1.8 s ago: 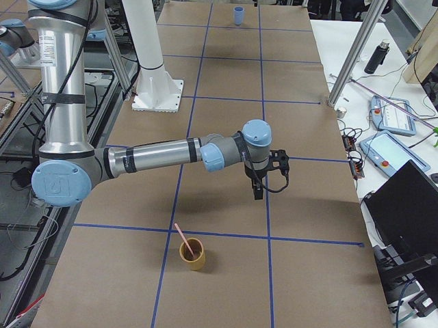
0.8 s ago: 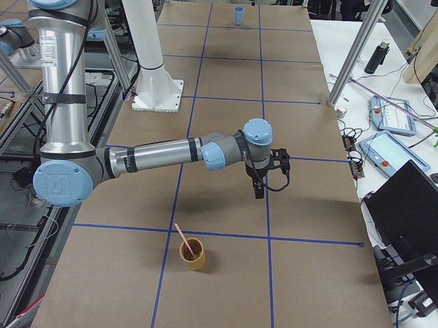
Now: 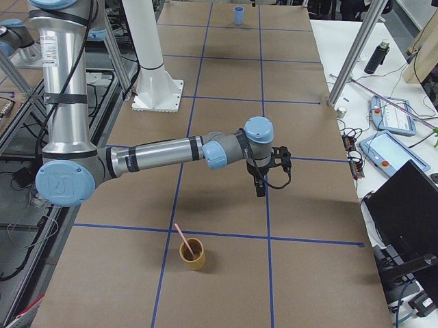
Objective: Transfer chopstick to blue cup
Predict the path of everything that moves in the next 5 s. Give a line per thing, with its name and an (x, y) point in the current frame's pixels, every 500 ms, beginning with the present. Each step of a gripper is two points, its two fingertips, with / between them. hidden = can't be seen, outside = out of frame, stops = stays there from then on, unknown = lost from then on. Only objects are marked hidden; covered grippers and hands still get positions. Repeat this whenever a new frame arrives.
blue cup: (238, 16) (238, 16) (238, 16) (238, 16) (238, 16) (238, 16) (238, 16) (238, 16) (238, 16) (243, 14) (249, 12)
robot's left gripper: (256, 4)/(253, 10) (256, 4)/(252, 10) (255, 5)/(251, 11) (253, 4)/(249, 10) (248, 2)/(244, 7) (244, 3)/(240, 9) (242, 5)/(239, 10) (241, 7)/(238, 12) (240, 8)/(237, 13) (240, 12)/(239, 14) (244, 14)/(243, 14)

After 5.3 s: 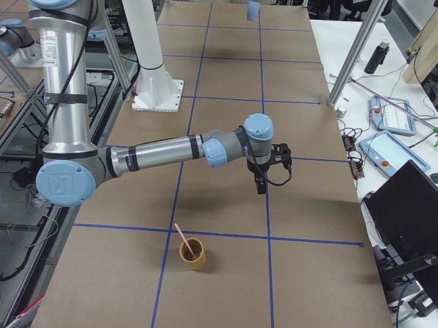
blue cup: (253, 11) (259, 34) (263, 56) (262, 78) (260, 88) (259, 92) stops
robot's left gripper: (252, 10)/(252, 10) (260, 24)/(260, 24) (262, 54)/(262, 54) (260, 76)/(260, 76) (259, 83)/(259, 83) (258, 86)/(258, 86) (257, 85)/(257, 86) (256, 66)/(257, 71) (254, 40)/(253, 46) (254, 35)/(253, 42) (255, 36)/(254, 43)
robot's right gripper: (257, 172)/(261, 192) (257, 172)/(261, 192) (257, 171)/(262, 192) (258, 170)/(263, 190) (259, 171)/(263, 191) (259, 171)/(263, 191) (259, 171)/(263, 191) (259, 170)/(264, 190) (253, 172)/(257, 193) (221, 184)/(221, 207) (200, 199)/(198, 222)

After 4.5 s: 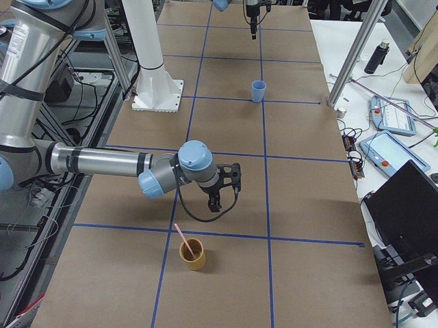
robot's right gripper: (219, 184)/(220, 207) (199, 199)/(197, 222) (192, 212)/(190, 234) (187, 218)/(185, 236) (181, 225)/(180, 234) (180, 226)/(179, 237) (179, 227)/(179, 239) (176, 230)/(176, 242) (175, 234)/(175, 242) (174, 232)/(173, 242) (172, 233)/(171, 243)

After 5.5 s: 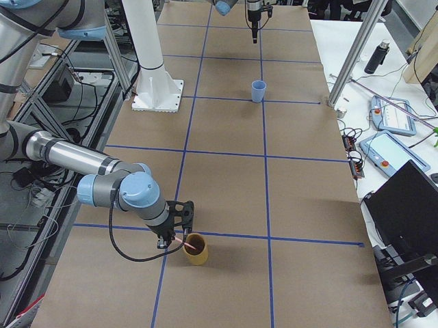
pink chopstick: (181, 241) (191, 230) (202, 218) (217, 199) (248, 159) (268, 125) (269, 103) (268, 83) (264, 78) (260, 73) (256, 73)
robot's right gripper: (173, 236)/(173, 239) (178, 227)/(178, 230) (183, 210)/(183, 213) (206, 184)/(206, 187) (248, 143)/(248, 146) (262, 107)/(262, 108) (261, 80)/(261, 82) (264, 63)/(263, 65) (261, 55)/(260, 56) (257, 52)/(256, 54) (253, 58)/(252, 59)

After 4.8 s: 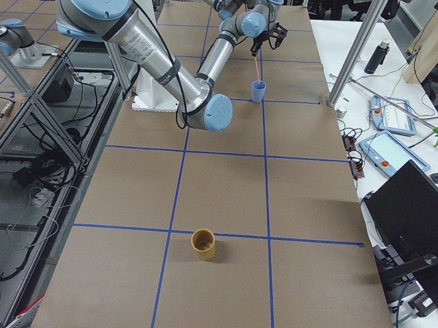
pink chopstick: (257, 70) (255, 77) (253, 83) stops
robot's left gripper: (256, 43)/(255, 49) (256, 43)/(255, 49) (256, 43)/(255, 49) (256, 43)/(255, 49) (256, 43)/(255, 49) (257, 34)/(256, 41) (255, 18)/(253, 24) (254, 11)/(251, 17) stops
robot's right gripper: (254, 56)/(253, 57) (253, 59)/(252, 60) (257, 58)/(255, 63) (264, 59)/(261, 64) (283, 94)/(282, 101) (284, 153)/(285, 161) (257, 187)/(260, 205) (249, 194)/(254, 216) (248, 195)/(255, 216) (248, 194)/(255, 215) (246, 190)/(253, 211)

